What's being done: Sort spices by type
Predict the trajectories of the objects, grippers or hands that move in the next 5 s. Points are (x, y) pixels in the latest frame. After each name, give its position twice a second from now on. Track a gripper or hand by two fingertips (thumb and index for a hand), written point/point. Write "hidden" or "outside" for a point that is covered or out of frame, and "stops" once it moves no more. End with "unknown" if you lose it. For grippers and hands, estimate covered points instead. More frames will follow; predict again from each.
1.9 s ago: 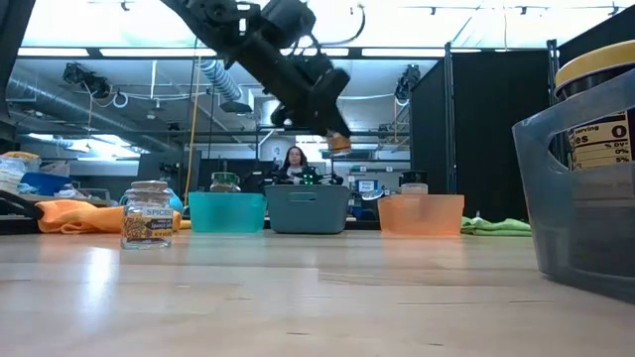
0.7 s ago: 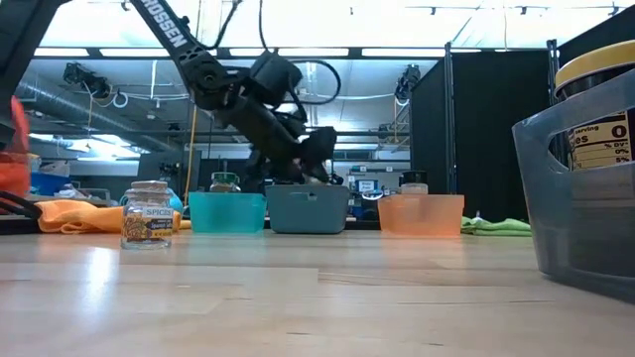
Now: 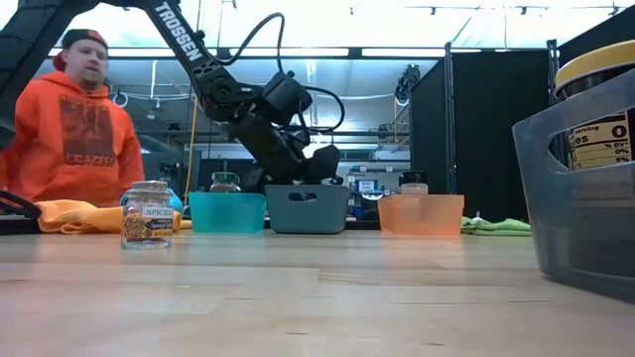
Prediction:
glass spice jar with orange label: (148, 215) (148, 215) (148, 215) (148, 215) (148, 215) (148, 215) (148, 215) (148, 215) (156, 205) (240, 151) (295, 120)
hand on the left: outside outside outside outside (81, 198)/(67, 206) (56, 201)/(43, 209) (30, 205)/(19, 213) (19, 204)/(11, 213) stops
robot's left gripper: (307, 204)/(322, 201) (311, 206)/(332, 199) (311, 204)/(336, 196) (326, 163)/(349, 155) (267, 78)/(271, 54) (203, 121)/(189, 92) (176, 171)/(154, 150) (181, 215)/(163, 212) (175, 222)/(164, 221) (259, 155)/(261, 153) (296, 117)/(306, 113)

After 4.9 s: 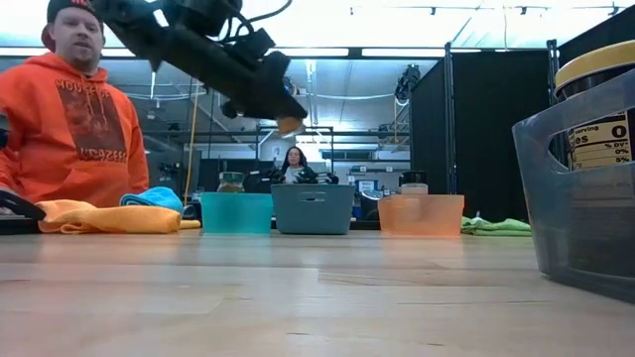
glass spice jar with orange label: (290, 115) (317, 140) (316, 165) (315, 190) (315, 199) hidden hidden hidden hidden hidden hidden
robot's left gripper: (292, 119)/(302, 116) (318, 142)/(331, 138) (318, 184)/(333, 181) (313, 193)/(329, 188) (315, 195)/(332, 189) (321, 192)/(337, 186) (323, 187)/(346, 176) (315, 64)/(328, 36) outside outside (135, 7)/outside

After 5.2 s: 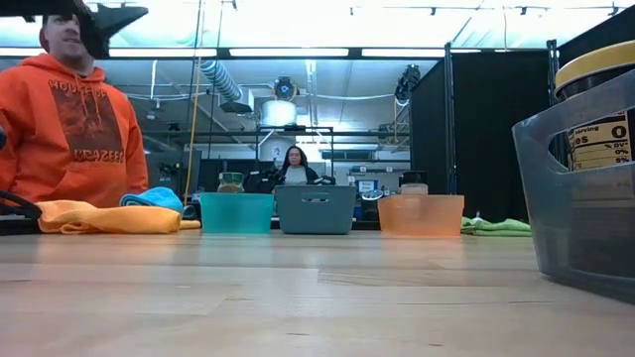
robot's left gripper: (148, 10)/outside (165, 39)/outside (173, 60)/(158, 19) (174, 84)/(160, 45) (172, 87)/(154, 47) (160, 89)/(127, 42) (161, 101)/(130, 58) stops
robot's right gripper: outside outside outside outside/(529, 10) (557, 16)/(520, 41) (547, 48)/(514, 70) (537, 59)/(508, 79) stops

